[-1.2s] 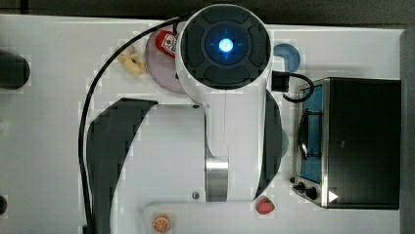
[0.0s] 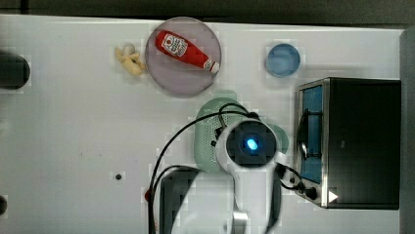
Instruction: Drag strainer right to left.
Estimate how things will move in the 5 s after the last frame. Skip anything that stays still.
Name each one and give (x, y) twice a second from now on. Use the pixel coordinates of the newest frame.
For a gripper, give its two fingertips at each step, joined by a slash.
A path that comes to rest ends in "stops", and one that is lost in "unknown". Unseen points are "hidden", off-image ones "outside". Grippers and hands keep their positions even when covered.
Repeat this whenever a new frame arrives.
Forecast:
green oval strainer: (223, 136) (222, 136) (222, 136) (210, 136) (194, 137) (167, 142) (145, 139) (125, 135) (104, 138) (96, 138) (91, 137)
gripper: (236, 176)/(223, 143) (220, 163)/(211, 136) (208, 147)/(206, 120) (197, 158)/(194, 133) (182, 155)/(181, 129) (155, 159)/(155, 133) (133, 154)/(133, 128) (106, 150)/(106, 123) (93, 153)/(94, 127) (81, 153)/(83, 127) (80, 148)/(79, 122)

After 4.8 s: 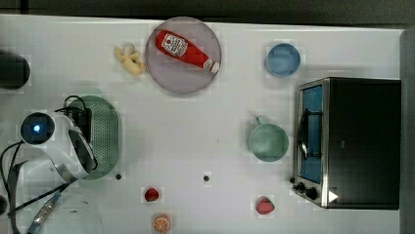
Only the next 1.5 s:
gripper: (77, 147)/(78, 121) (90, 154)/(86, 128) (142, 116)/(123, 82) (322, 139)/(303, 93)

